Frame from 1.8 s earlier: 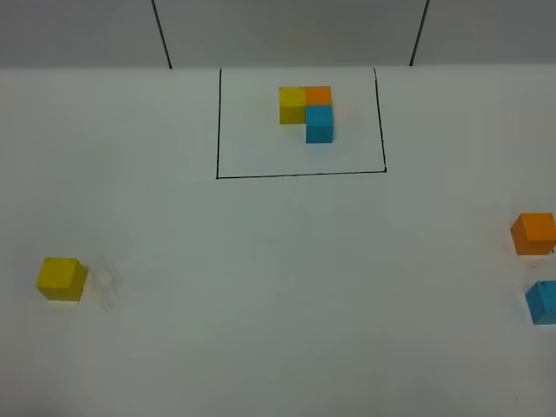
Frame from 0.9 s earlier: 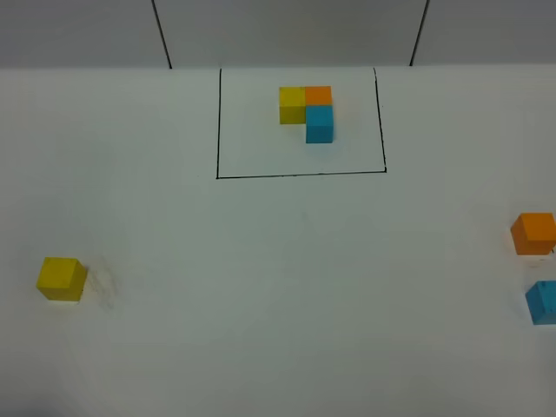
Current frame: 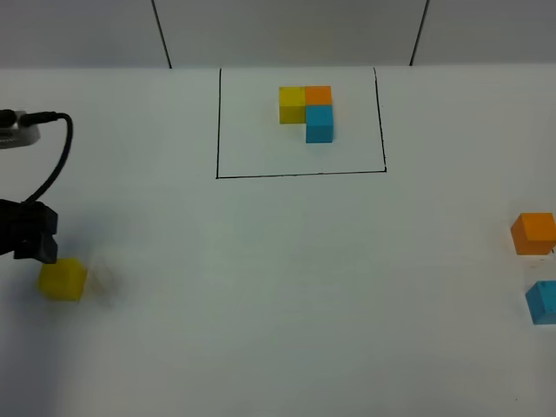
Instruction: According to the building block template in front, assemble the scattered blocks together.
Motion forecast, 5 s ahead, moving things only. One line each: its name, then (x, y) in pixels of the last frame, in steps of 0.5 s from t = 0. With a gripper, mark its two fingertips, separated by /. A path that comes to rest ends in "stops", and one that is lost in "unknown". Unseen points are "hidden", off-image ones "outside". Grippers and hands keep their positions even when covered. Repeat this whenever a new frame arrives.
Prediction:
yellow block: (62, 279) (62, 279) (63, 278) (68, 269) (200, 202) (293, 190) (295, 226) hidden (288, 233) stops
left gripper: (49, 260)/(0, 263) (72, 265)/(11, 272) (91, 270)/(24, 277) (89, 271)/(40, 266) (200, 226)/(191, 194) (291, 224)/(291, 179) (297, 255)/(294, 210) (294, 264)/(289, 218) (268, 196)/(261, 148) (98, 92)/(91, 50) outside

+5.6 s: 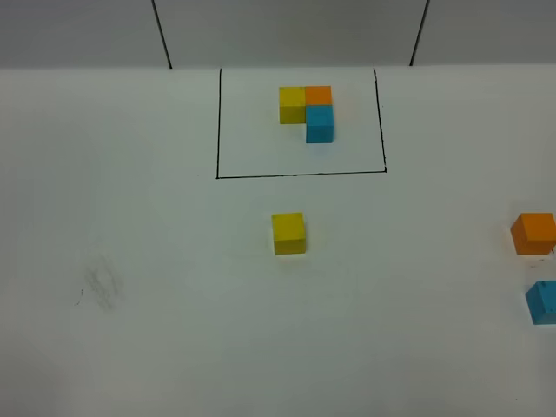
right gripper: outside outside outside outside outside outside outside outside (522, 202)/(554, 198) (518, 219)/(554, 214) (520, 232)/(554, 221)

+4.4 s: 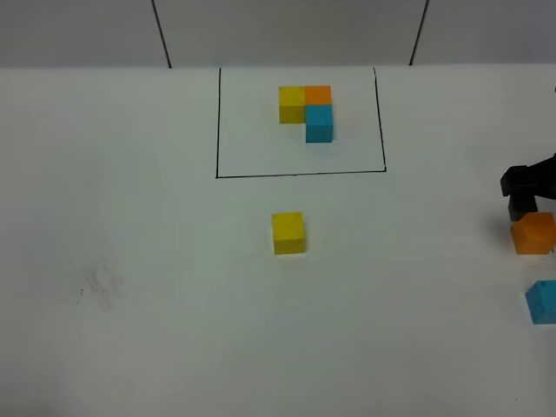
orange block: (534, 234) (535, 233) (523, 220) (432, 192) (356, 202) (330, 217) (323, 221) (318, 226) stops
right gripper: (518, 216)/(554, 212) (520, 229)/(554, 220) (509, 228)/(543, 213) (417, 217)/(444, 184) (357, 232)/(358, 190) (336, 245)/(330, 203) (330, 249)/(324, 207) (326, 252)/(322, 209) (325, 241)/(330, 193) (347, 215)/(384, 164) (465, 204)/(527, 184)

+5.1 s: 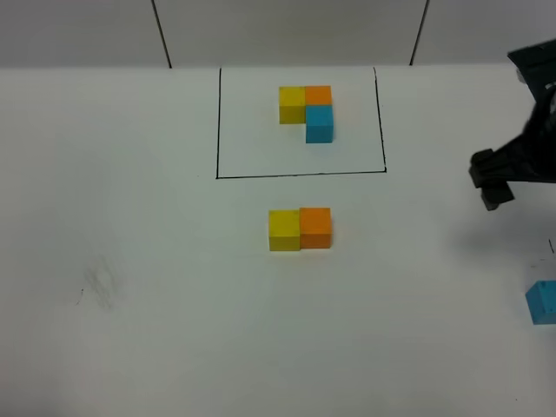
blue block: (546, 302) (546, 302) (546, 302) (546, 302) (537, 299) (469, 266) (386, 264) (325, 272) (319, 268) (317, 261) (317, 257)
right gripper: (493, 206)/(554, 195) (531, 276)/(554, 272) (520, 301)/(554, 296) (513, 311)/(554, 306) (522, 307)/(551, 303) (455, 276)/(494, 272) (364, 272)/(417, 270) (299, 279)/(356, 277) (293, 274)/(348, 271) (291, 268)/(344, 265) (291, 264)/(343, 261)

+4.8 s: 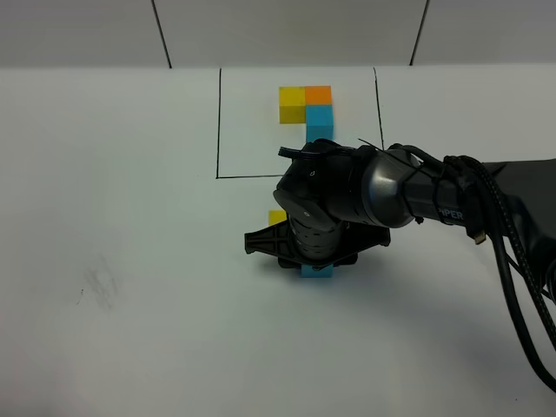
right gripper: (291, 264)/(343, 262) (291, 263)/(343, 260) (282, 267)/(352, 262) (273, 272)/(369, 258) (349, 214)/(447, 168) outside outside outside outside outside outside

